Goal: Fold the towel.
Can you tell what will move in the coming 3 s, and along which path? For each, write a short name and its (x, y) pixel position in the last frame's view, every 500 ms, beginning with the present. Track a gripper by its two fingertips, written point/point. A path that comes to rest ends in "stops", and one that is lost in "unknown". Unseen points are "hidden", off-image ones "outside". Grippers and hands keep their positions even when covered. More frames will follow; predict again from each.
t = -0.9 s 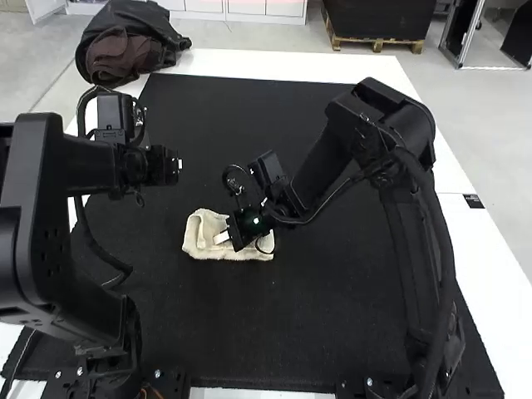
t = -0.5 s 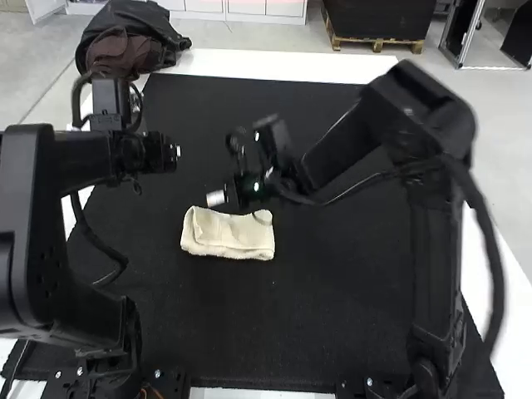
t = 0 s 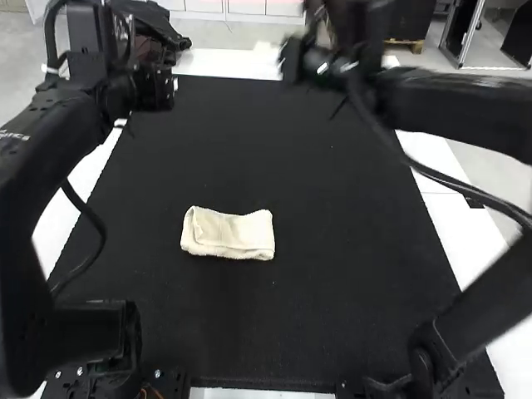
robot's left gripper: (136, 83)/(175, 79) (150, 44)/(191, 39) outside outside/(125, 0) (79, 39)/(138, 44) (124, 136)/(167, 137) (132, 169)/(173, 168)
robot's right gripper: (256, 46)/(256, 46) outside outside outside (433, 83)/(497, 71) (439, 116)/(491, 128) (402, 184)/(445, 189)

